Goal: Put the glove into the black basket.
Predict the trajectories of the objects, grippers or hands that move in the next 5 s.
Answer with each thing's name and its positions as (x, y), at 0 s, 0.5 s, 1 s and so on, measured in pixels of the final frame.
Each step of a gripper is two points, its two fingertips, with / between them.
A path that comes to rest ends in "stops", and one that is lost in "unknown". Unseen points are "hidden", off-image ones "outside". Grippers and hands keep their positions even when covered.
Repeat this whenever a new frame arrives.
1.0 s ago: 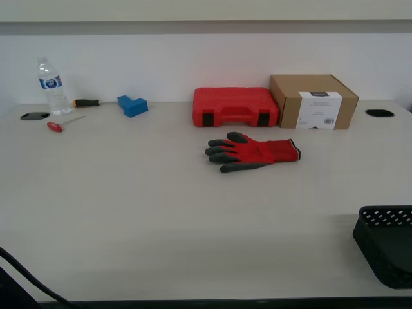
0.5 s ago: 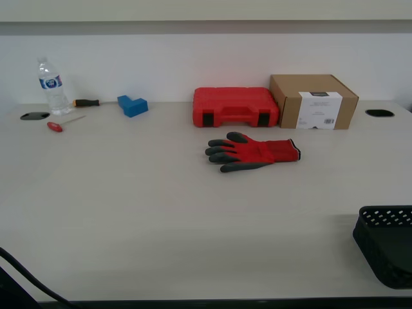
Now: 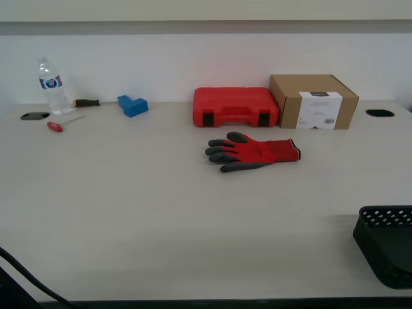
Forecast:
red and black work glove: (253, 153) (253, 153) (253, 153) (253, 153) (253, 153) (253, 153) (252, 153) (274, 139) (302, 122) (321, 109) (397, 175)
robot's right gripper: outside outside (318, 38)/(318, 38) (241, 120)/(241, 120) (264, 135)/(264, 135) (287, 140)/(299, 136) (283, 156)/(295, 153) (285, 150)/(286, 150) (292, 96)/(292, 96) (348, 54)/(348, 54) outside

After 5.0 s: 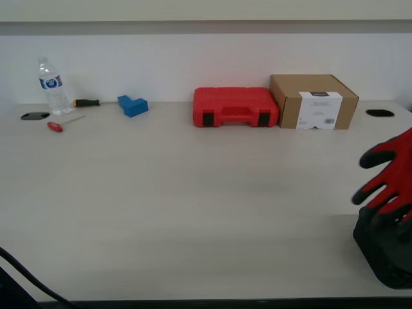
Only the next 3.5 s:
red and black work glove: (397, 175) (392, 219) (389, 235) (386, 235) stops
robot's right gripper: outside outside outside outside (383, 62)/(404, 61) (375, 54)/(394, 54) stops

